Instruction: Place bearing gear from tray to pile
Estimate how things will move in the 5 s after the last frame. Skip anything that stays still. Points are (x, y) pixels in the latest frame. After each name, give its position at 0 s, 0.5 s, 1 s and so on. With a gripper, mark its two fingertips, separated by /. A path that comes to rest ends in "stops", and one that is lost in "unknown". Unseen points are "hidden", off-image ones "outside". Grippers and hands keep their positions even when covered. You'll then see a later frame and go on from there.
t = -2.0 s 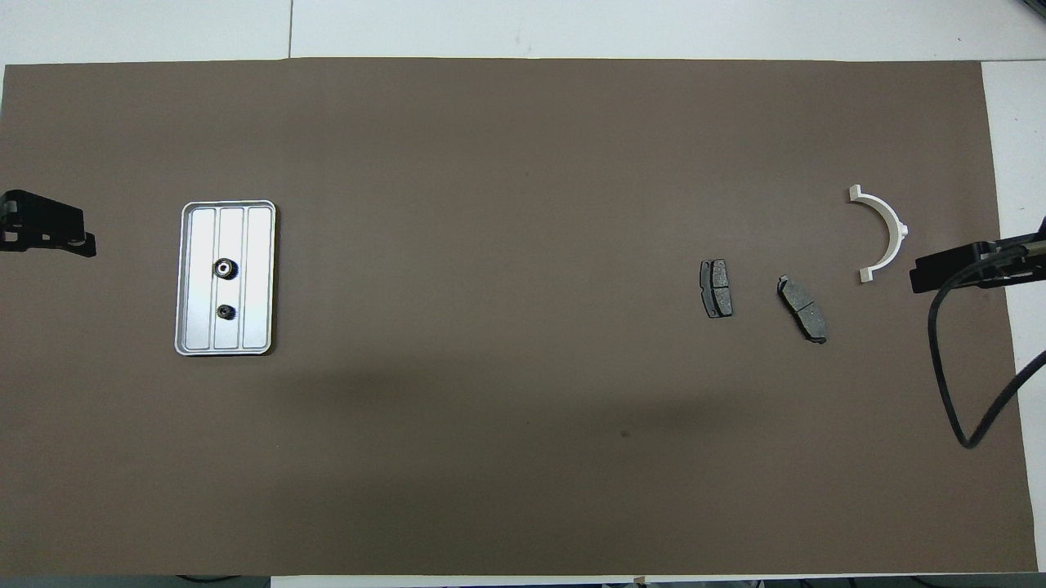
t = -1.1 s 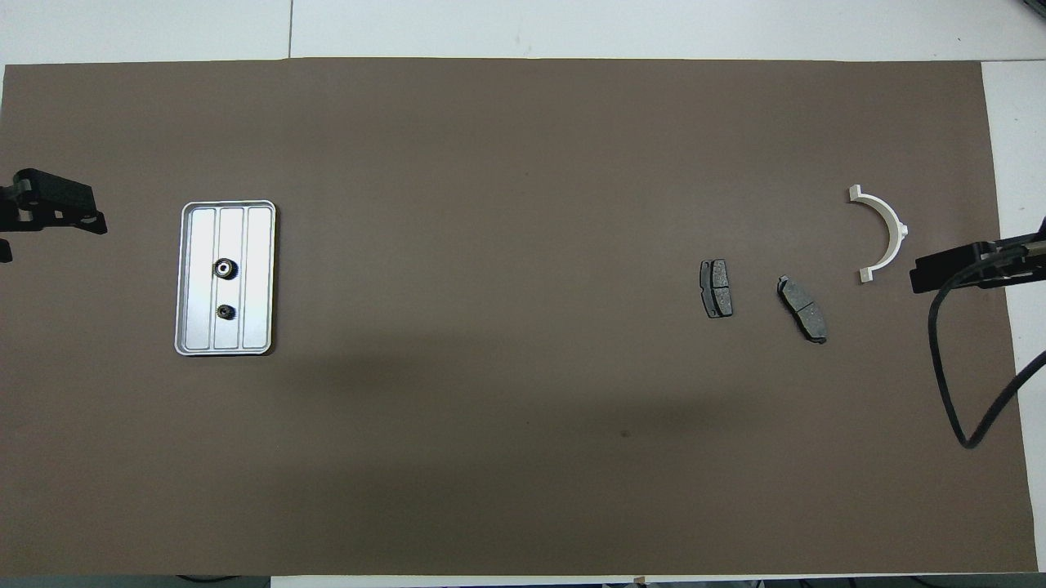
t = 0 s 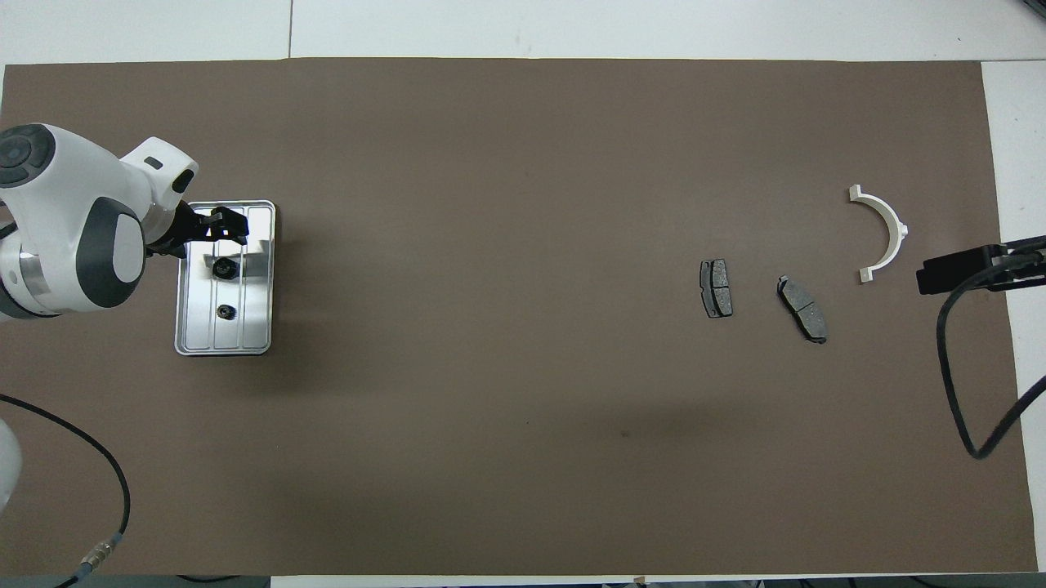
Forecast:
larger black bearing gear with silver centre: (226, 268) (226, 268) (226, 268) (255, 243) (385, 233) hidden hidden (463, 230) (463, 230) hidden hidden
robot's left gripper: (237, 243)/(183, 256) (245, 263)/(200, 275) (239, 259)/(213, 266) (256, 240)/(236, 248) (390, 222)/(371, 232) (461, 220)/(444, 232) (468, 214)/(438, 235) (341, 185)/(288, 215) (207, 256)/(151, 270) (235, 301)/(204, 308) (237, 315)/(207, 322)
robot's right gripper: (1027, 270)/(927, 281) (1027, 270)/(927, 281) (986, 270)/(891, 275) (826, 251)/(753, 248) (777, 235)/(713, 226) (773, 233)/(709, 225) (761, 236)/(697, 225) (700, 249)/(639, 230) (575, 264)/(519, 238) (529, 247)/(476, 226) (497, 255)/(445, 237)

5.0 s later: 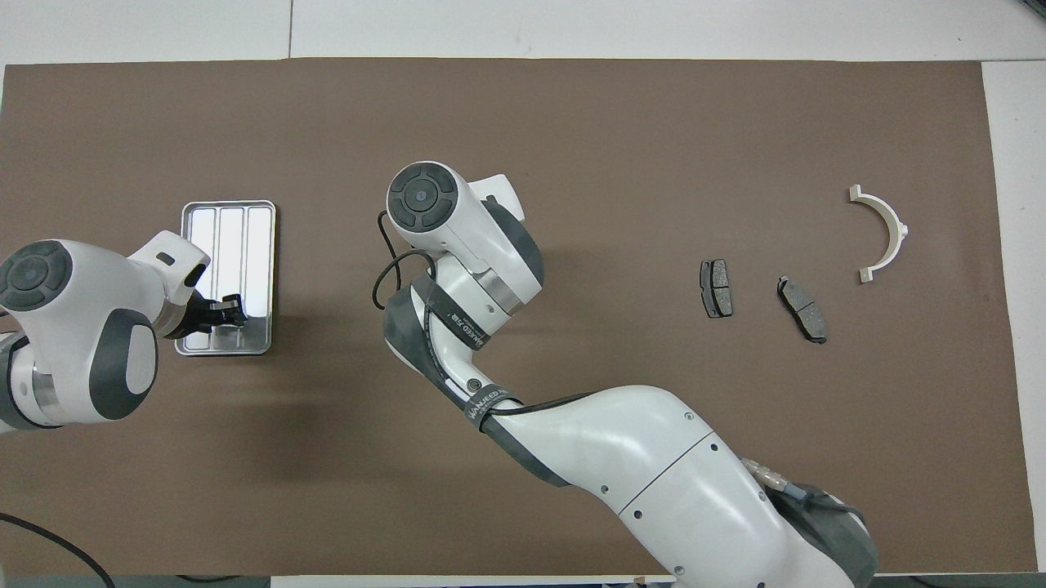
robot's left gripper: (237, 316)/(207, 323) (236, 308)/(207, 315) (237, 304)/(208, 311) (228, 303)/(214, 306) (194, 271)/(178, 276) (195, 269)/(179, 274) (194, 260)/(177, 266) (229, 258)/(212, 265) (362, 244)/(348, 252) (465, 241)/(452, 249) (468, 243)/(456, 251)
robot's right gripper: (498, 255)/(447, 237) (491, 248)/(439, 229) (490, 250)/(440, 232) (489, 249)/(449, 235) (487, 240)/(455, 229) (480, 236)/(461, 229) (506, 235)/(486, 230) (657, 167)/(630, 168) (792, 140)/(768, 146) (803, 179)/(781, 184) (797, 190)/(776, 195)

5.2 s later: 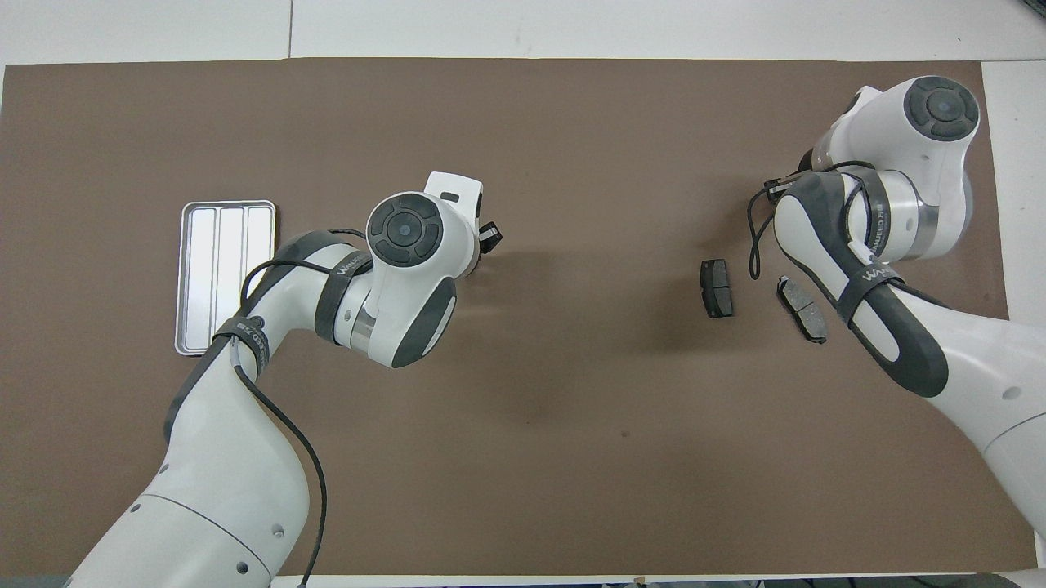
robot's left gripper: (473, 252)/(461, 260) (466, 240)/(430, 264) (241, 211)/(182, 243) (130, 249)/(59, 271) (102, 256)/(26, 277) (116, 255)/(40, 274) (110, 268)/(33, 288) (101, 280)/(21, 300) (102, 270)/(23, 289) (100, 259)/(13, 273) (131, 250)/(39, 256)
robot's right gripper: (797, 190)/(776, 196) (809, 183)/(754, 197) (671, 218)/(610, 211) (523, 258)/(466, 240) (500, 262)/(447, 247) (497, 268)/(449, 256) (489, 265)/(461, 258) (488, 259)/(475, 256) (659, 176)/(643, 177) (711, 177)/(697, 180) (731, 180)/(715, 184)

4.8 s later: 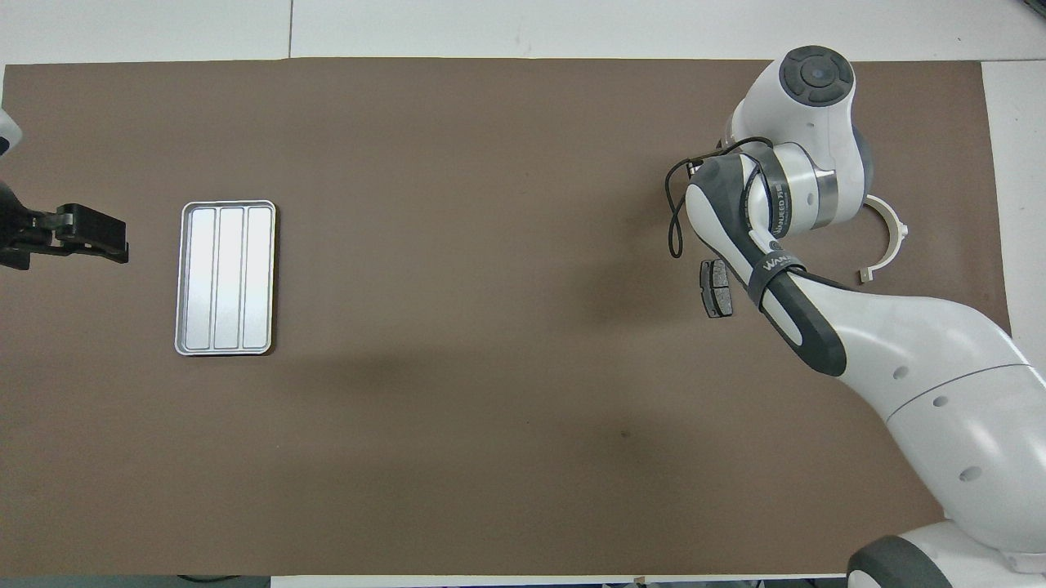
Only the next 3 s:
robot's left gripper: (126, 250)/(32, 256) (161, 251)/(69, 252) (158, 250)/(66, 252) (147, 247)/(57, 254) stops
robot's right gripper: (729, 179)/(715, 182) (745, 175)/(703, 184) (760, 162)/(703, 173) (790, 157)/(730, 167) (847, 172)/(776, 179) (945, 271)/(854, 280) (966, 300)/(871, 309)

